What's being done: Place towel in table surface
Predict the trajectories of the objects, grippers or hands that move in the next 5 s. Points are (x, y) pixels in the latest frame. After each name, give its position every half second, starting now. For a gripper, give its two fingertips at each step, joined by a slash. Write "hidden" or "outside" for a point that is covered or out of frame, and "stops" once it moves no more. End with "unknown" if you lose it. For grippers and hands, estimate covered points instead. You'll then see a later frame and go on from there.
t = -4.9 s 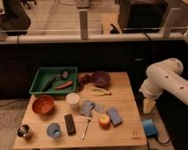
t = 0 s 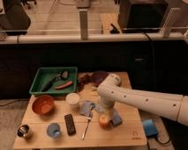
blue-gray towel: (90, 108) (91, 108) (91, 109) (91, 109) (91, 110) (91, 111) (91, 111) (90, 112) (91, 113) (92, 114) (89, 111)
robot's right gripper: (109, 118)/(96, 102) (107, 115)/(93, 101) (103, 109)/(86, 100) (100, 109)/(83, 103) (92, 108)/(82, 107) (89, 107)/(87, 107) (94, 109)/(83, 107) (96, 110)/(81, 108) (94, 111)/(84, 110) (89, 111)/(88, 111) (87, 107)/(86, 106)

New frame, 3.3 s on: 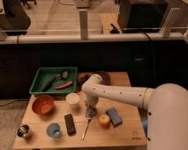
blue-gray towel: (91, 111) (90, 112) (93, 115) (90, 113) (89, 109) (88, 108) (91, 107) (94, 107) (95, 106) (94, 107) (93, 108)
robot's right gripper: (96, 109)/(81, 107) (96, 111)/(82, 109) (91, 111)/(87, 111) (88, 109)/(87, 109) (87, 104)/(86, 104) (87, 103)/(85, 103) (86, 103)/(85, 103) (95, 103)/(94, 103) (94, 103)/(93, 103) (95, 104)/(89, 102) (99, 106)/(82, 103)

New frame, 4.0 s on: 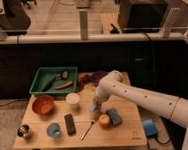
robot's right gripper: (94, 103)/(93, 103) (95, 104)/(89, 102) (99, 106)/(82, 103) stops

